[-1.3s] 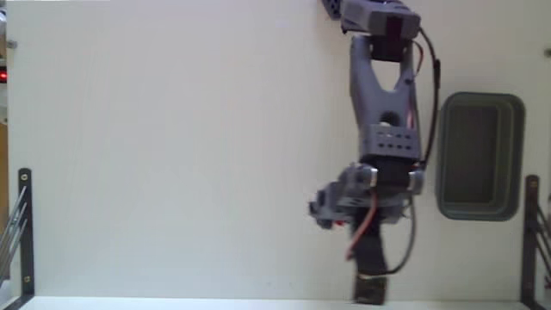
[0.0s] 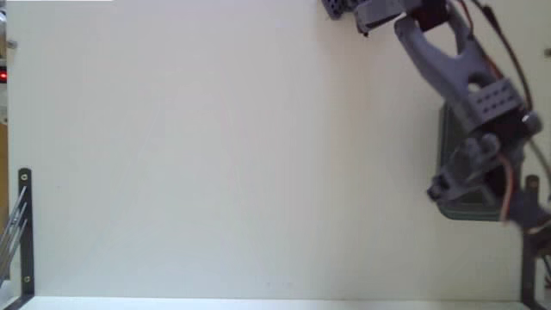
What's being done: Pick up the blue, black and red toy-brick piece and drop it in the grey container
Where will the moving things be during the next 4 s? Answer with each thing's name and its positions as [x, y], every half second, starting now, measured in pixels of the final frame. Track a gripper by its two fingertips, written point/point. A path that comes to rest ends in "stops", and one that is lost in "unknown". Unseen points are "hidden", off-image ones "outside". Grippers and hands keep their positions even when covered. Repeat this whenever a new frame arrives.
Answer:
gripper: [486, 199]/[476, 179] [512, 181]/[499, 162] [518, 179]/[504, 160] [521, 175]/[470, 111] [521, 175]/[469, 109] [515, 172]/[464, 106] [486, 174]/[444, 103] [448, 168]/[419, 94] [411, 155]/[396, 82]

